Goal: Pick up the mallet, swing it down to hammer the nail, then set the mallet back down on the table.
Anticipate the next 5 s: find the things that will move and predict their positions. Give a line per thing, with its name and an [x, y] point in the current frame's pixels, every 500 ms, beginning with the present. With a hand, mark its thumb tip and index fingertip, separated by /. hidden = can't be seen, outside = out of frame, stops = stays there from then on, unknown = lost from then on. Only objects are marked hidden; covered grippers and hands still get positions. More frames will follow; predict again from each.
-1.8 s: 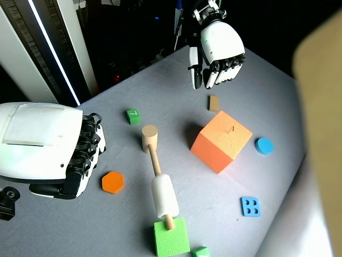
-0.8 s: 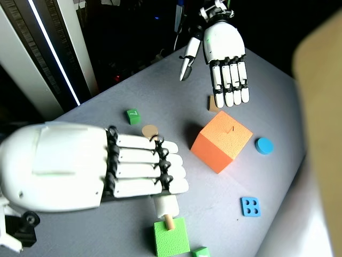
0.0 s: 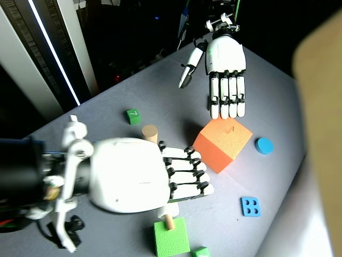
wooden mallet with white grip: [161, 181] [161, 181] [162, 181] [162, 180] [162, 180] [162, 180] [162, 180] [162, 180] [158, 181] [155, 181] [152, 179]
green foam cube: [171, 237] [171, 237] [170, 237] [170, 237] [170, 237] [170, 237] [170, 237] [170, 237] [167, 238] [160, 240] [152, 241]
left robot hand: [158, 155]/[201, 156] [160, 164]/[201, 166] [162, 173]/[201, 175] [164, 178]/[201, 180] [163, 179]/[199, 184] [162, 180]/[198, 185] [162, 180]/[198, 185] [162, 180]/[198, 185] [157, 178]/[180, 184] [155, 177]/[171, 182] [153, 176]/[165, 180]

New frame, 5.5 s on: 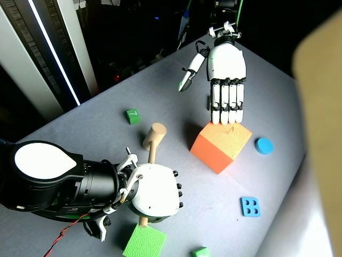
wooden mallet with white grip: [150, 178] [147, 174] [139, 172] [146, 172] [174, 161] [198, 151] [214, 147] [225, 141] [205, 152] [200, 153] [198, 150]
left robot hand: [152, 175]/[159, 178] [151, 169]/[157, 172] [142, 160]/[150, 167] [151, 157]/[160, 166] [180, 147]/[189, 156] [203, 137]/[212, 147] [218, 133]/[228, 143] [230, 126]/[240, 136] [207, 140]/[216, 149] [201, 141]/[210, 150] [199, 139]/[207, 147]

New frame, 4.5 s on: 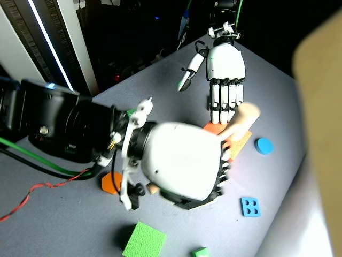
wooden mallet with white grip: [200, 153] [198, 150] [195, 150] [190, 155] [184, 162] [168, 170] [137, 175] [138, 167] [146, 158] [147, 158] [148, 160]
left robot hand: [201, 141]/[210, 150] [199, 139]/[207, 147] [195, 138]/[203, 146] [190, 144]/[198, 153] [186, 150]/[195, 159] [171, 155]/[181, 164] [140, 162]/[150, 170] [141, 155]/[149, 163] [147, 147]/[156, 155] [147, 149]/[163, 161] [146, 150]/[168, 168]

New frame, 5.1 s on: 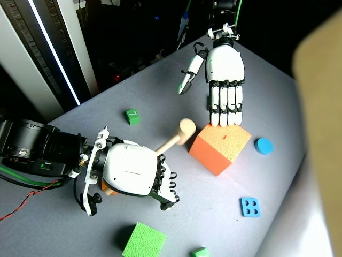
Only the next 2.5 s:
wooden mallet with white grip: [148, 161] [150, 185] stops
left robot hand: [146, 151]/[167, 170] [150, 150]/[180, 171] [143, 132]/[185, 157] [113, 142]/[153, 187] [108, 147]/[140, 174] [110, 145]/[115, 172]
right robot hand: [180, 94]/[214, 126] [180, 94]/[214, 126] [179, 94]/[214, 127] [179, 93]/[213, 128] [191, 93]/[224, 113] [199, 88]/[224, 96]

